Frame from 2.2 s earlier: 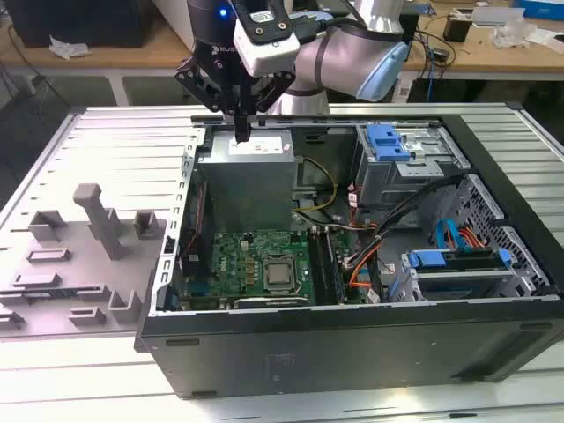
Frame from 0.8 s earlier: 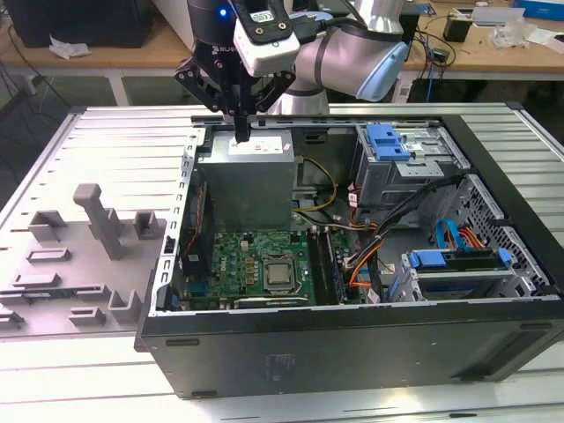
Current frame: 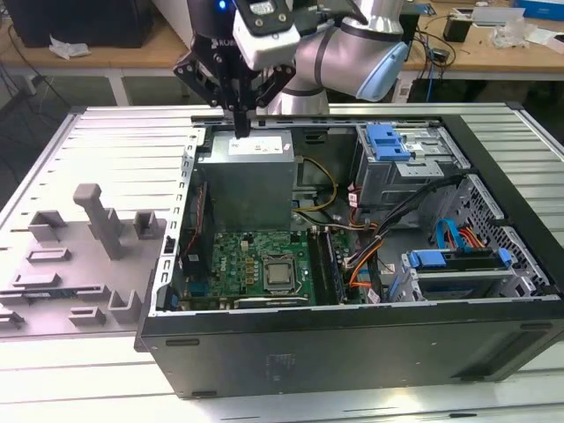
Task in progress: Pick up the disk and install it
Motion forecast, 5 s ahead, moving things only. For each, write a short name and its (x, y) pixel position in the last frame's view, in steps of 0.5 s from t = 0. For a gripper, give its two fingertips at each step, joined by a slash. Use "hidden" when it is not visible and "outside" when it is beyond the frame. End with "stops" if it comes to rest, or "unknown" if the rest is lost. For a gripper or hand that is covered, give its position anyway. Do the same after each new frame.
hard drive in blue caddy: (451, 278) (451, 278) hidden hidden (53, 196) stops
gripper: (244, 130)/(244, 130) (245, 138)/(244, 138) (245, 138)/(244, 138) (245, 138)/(244, 138) (245, 138)/(244, 138) (245, 138)/(244, 138) (244, 138)/(244, 138) (231, 138)/(231, 138) (214, 138)/(214, 138) (199, 138)/(199, 138) (181, 138)/(180, 138)

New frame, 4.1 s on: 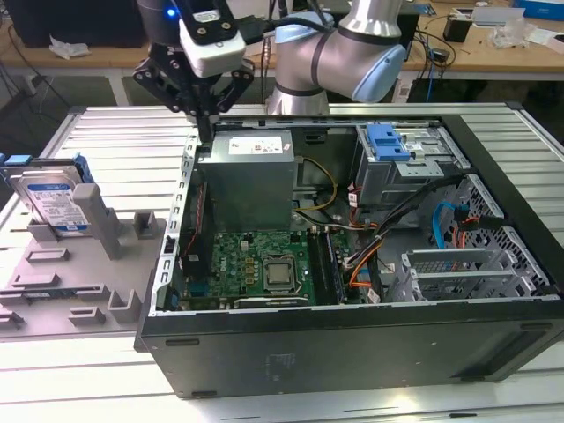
gripper: (212, 138)/(211, 138) (196, 138)/(195, 138) (176, 138)/(176, 138) (156, 138)/(155, 138) (126, 139)/(126, 139) (106, 139)/(105, 139) (87, 138)/(87, 138) (73, 135)/(72, 135) (57, 129)/(56, 129) (40, 126)/(40, 126) (19, 126)/(18, 126)

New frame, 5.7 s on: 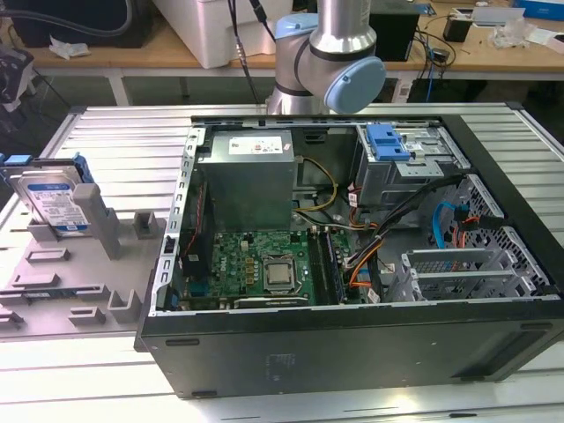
gripper: (13, 126)/(13, 126) (13, 126)/(12, 126) (13, 126)/(12, 126) (13, 126)/(12, 126) (13, 126)/(12, 126) (9, 127)/(8, 127) outside outside (4, 130)/(3, 130) (10, 131)/(9, 131) (10, 131)/(9, 131)

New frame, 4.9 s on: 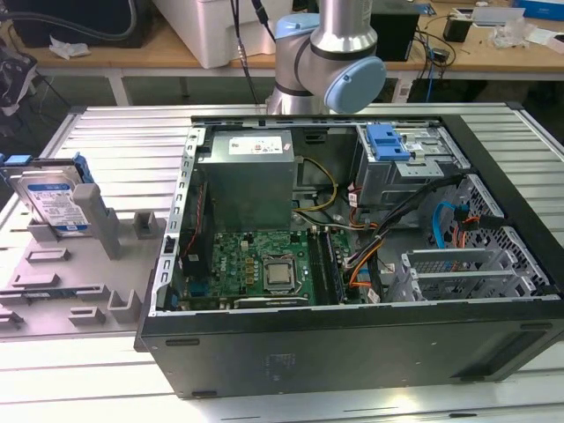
gripper: (10, 131)/(9, 131) (10, 131)/(9, 131) (10, 131)/(9, 131) (10, 132)/(9, 132) (10, 132)/(9, 132) (17, 130)/(2, 134) (29, 126)/outside (31, 124)/outside (30, 124)/outside (30, 124)/outside (29, 124)/outside

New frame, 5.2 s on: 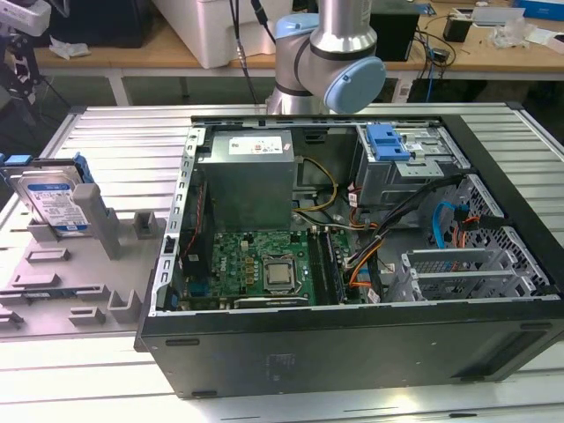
gripper: (28, 124)/outside (27, 124)/outside (26, 124)/(2, 146) (24, 124)/(5, 146) (24, 124)/(5, 146) (20, 123)/outside (13, 123)/outside (11, 123)/outside (10, 124)/outside (13, 128)/outside (14, 132)/outside

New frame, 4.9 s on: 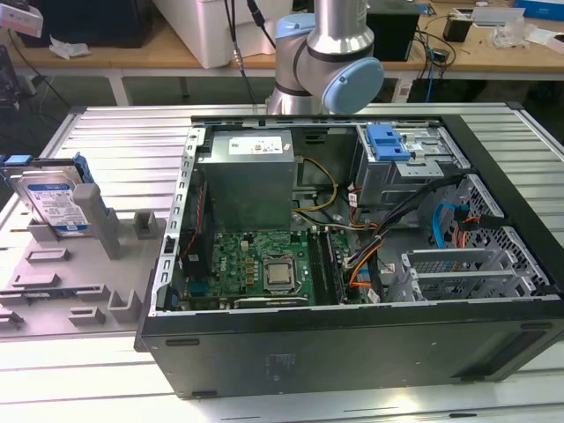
gripper: (14, 131)/outside (14, 134)/outside (15, 137)/outside (18, 142)/(1, 165) (20, 145)/(4, 168) (22, 148)/(6, 171) (23, 151)/(8, 174) (25, 154)/(10, 177) (25, 156)/(10, 179) (26, 159)/(11, 182) (28, 162)/(13, 185)

